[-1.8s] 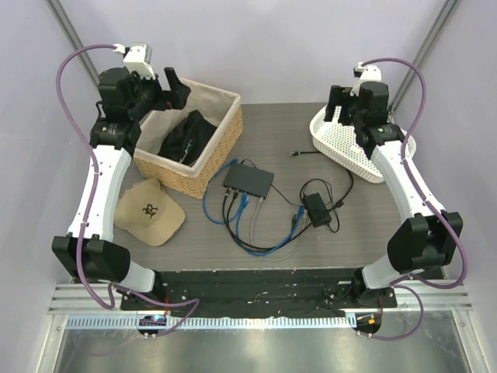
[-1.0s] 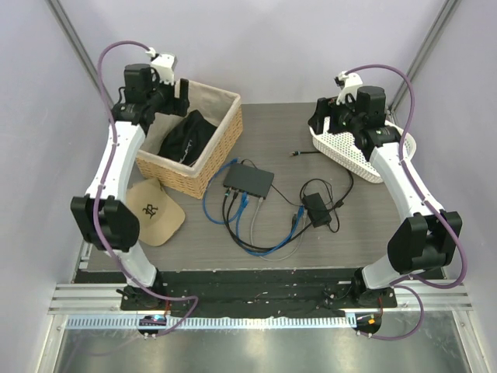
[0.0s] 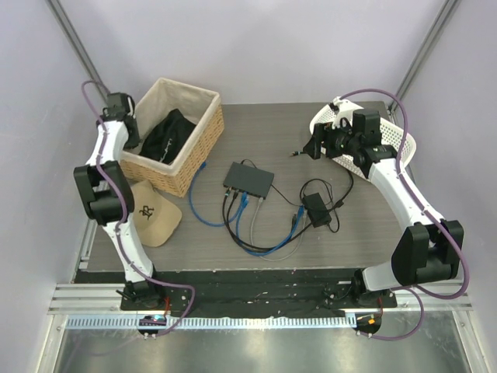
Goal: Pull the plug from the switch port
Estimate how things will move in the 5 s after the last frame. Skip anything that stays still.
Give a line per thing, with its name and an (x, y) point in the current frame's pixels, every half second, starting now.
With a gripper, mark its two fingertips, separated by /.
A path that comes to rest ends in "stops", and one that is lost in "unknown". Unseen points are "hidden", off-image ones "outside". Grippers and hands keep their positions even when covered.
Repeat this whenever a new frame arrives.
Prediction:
black network switch with cables: (248, 180) (248, 180) (248, 180) (249, 180) (250, 180) (250, 180) (250, 180) (250, 180) (250, 181) (252, 189) (246, 193)
wicker basket: (170, 137) (165, 142) (175, 147) (174, 146) (173, 145) (168, 143) (147, 139) (128, 137) stops
white perforated basket: (362, 143) (362, 143) (362, 143) (369, 136) (374, 131) stops
tan baseball cap: (145, 213) (144, 222) (144, 231) (144, 234) stops
robot's left gripper: (132, 146)/(133, 146) (115, 154)/(117, 154) (195, 149)/(209, 152) (206, 169)/(219, 174) (197, 157)/(210, 163) (229, 138)/(230, 138) (189, 124)/(189, 124) (233, 176)/(233, 176) (224, 198)/(224, 198) (227, 192)/(227, 192) (233, 165)/(233, 165)
robot's right gripper: (304, 149)/(321, 145) (302, 151)/(320, 148) (313, 154)/(317, 152) (318, 146)/(320, 146) (315, 131)/(322, 129) (290, 134)/(294, 133) (300, 145)/(305, 143) (288, 155)/(293, 153) (274, 169)/(278, 167) (268, 182)/(273, 179) (263, 193)/(267, 189)

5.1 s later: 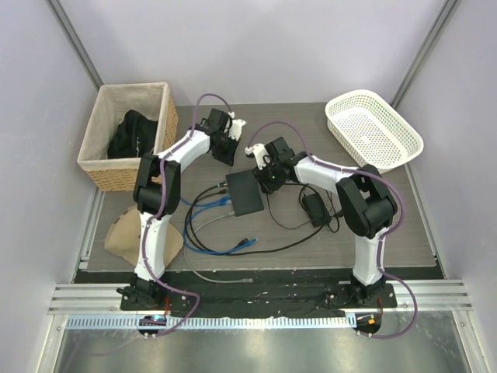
black network switch with cables: (245, 193) (245, 193) (245, 193) (251, 190) (255, 188) (255, 188) (255, 188) (255, 188) (245, 190) stops
black power adapter with cord: (317, 210) (317, 210) (317, 210) (314, 210) (306, 211) stops
robot's left gripper: (233, 164)/(233, 164) (214, 157)/(218, 158) (209, 207)/(210, 207) (218, 203)/(218, 203) (231, 200)/(231, 201) (227, 192)/(228, 194) (213, 198)/(220, 203) (214, 182)/(220, 185) (213, 188)/(219, 191) (217, 191)/(223, 193) (236, 189)/(237, 189)
robot's right gripper: (264, 190)/(269, 186) (295, 168)/(301, 163) (337, 198)/(338, 196) (330, 214)/(332, 212) (316, 217)/(318, 215) (311, 183)/(314, 181) (286, 169)/(293, 166) (279, 184)/(280, 184) (266, 206)/(266, 206) (268, 176)/(272, 174) (258, 167)/(268, 161)

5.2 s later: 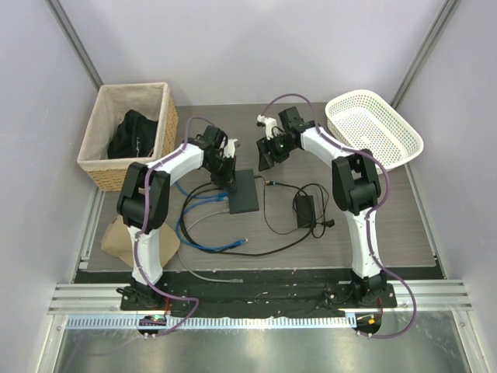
robot's right gripper: (259, 170)/(268, 165) (262, 173)/(267, 167) (262, 177)/(264, 168) (258, 178)/(258, 170) (258, 180)/(257, 172) (257, 181)/(255, 173) (255, 180)/(254, 176) stops

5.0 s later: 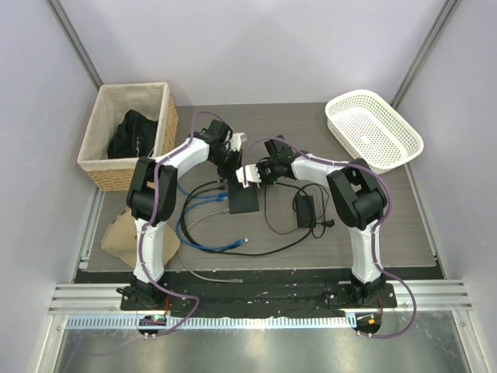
black network switch with cables: (242, 191) (242, 191) (242, 191) (248, 191) (254, 189) stops
robot's left gripper: (242, 185)/(243, 185) (243, 185)/(243, 185) (243, 185)/(243, 185) (245, 184)/(246, 184) (254, 182)/(254, 182) stops
robot's right gripper: (257, 178)/(257, 176) (258, 178)/(257, 177) (258, 178)/(258, 177) (263, 178)/(263, 176) (273, 178)/(273, 176) (284, 181)/(284, 180) (297, 183)/(298, 182) (309, 186)/(310, 185) (303, 205)/(319, 194) (293, 205)/(309, 195) (292, 216)/(311, 207)

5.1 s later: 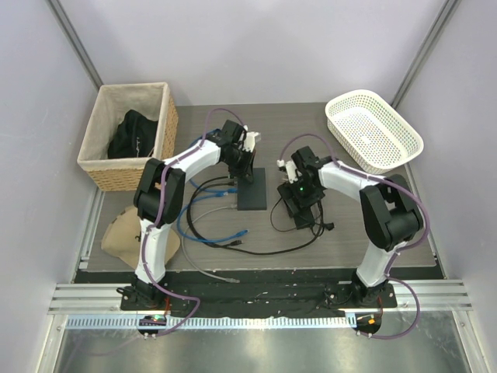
black network switch with cables: (252, 189) (252, 189) (252, 189) (252, 189) (252, 189) (252, 189) (252, 189) (252, 189) (252, 189) (243, 190) (236, 190)
black power adapter with cord: (302, 212) (293, 174) (318, 138) (365, 181) (381, 215) (376, 213) (376, 213) hidden (376, 213) stops
robot's left gripper: (251, 182)/(251, 182) (251, 182)/(251, 182) (251, 182)/(251, 182) (251, 182)/(251, 182) (251, 182)/(251, 182) (251, 182)/(251, 182) (251, 182)/(251, 182) (250, 182)/(250, 182) (250, 182)/(251, 182) (244, 182)/(247, 183) (214, 193)/(220, 194)
robot's right gripper: (291, 215)/(307, 206) (279, 169)/(291, 166) (311, 122)/(315, 128) (351, 181)/(366, 173) (371, 216)/(385, 204) (315, 210)/(322, 195) (286, 207)/(293, 198) (296, 195)/(296, 195) (345, 198)/(345, 198) (331, 195)/(356, 188) (270, 189)/(285, 178)

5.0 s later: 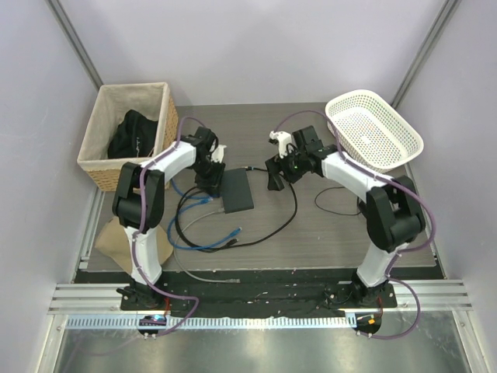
black network switch with cables: (236, 190) (239, 190) (255, 188) (262, 188) stops
robot's left gripper: (213, 195)/(219, 196) (216, 201)/(221, 202) (243, 204)/(247, 205) (234, 173)/(247, 175) (222, 174)/(233, 172) (228, 173)/(237, 170) (231, 180)/(239, 176) (234, 182)/(240, 178) (235, 182)/(242, 178) (237, 182)/(242, 179) (241, 183)/(243, 182)
robot's right gripper: (269, 188)/(283, 178) (255, 178)/(269, 171) (269, 183)/(284, 177) (274, 172)/(287, 167) (259, 176)/(264, 174) (257, 184)/(258, 184) (257, 185)/(257, 185) (254, 184)/(254, 184) stops

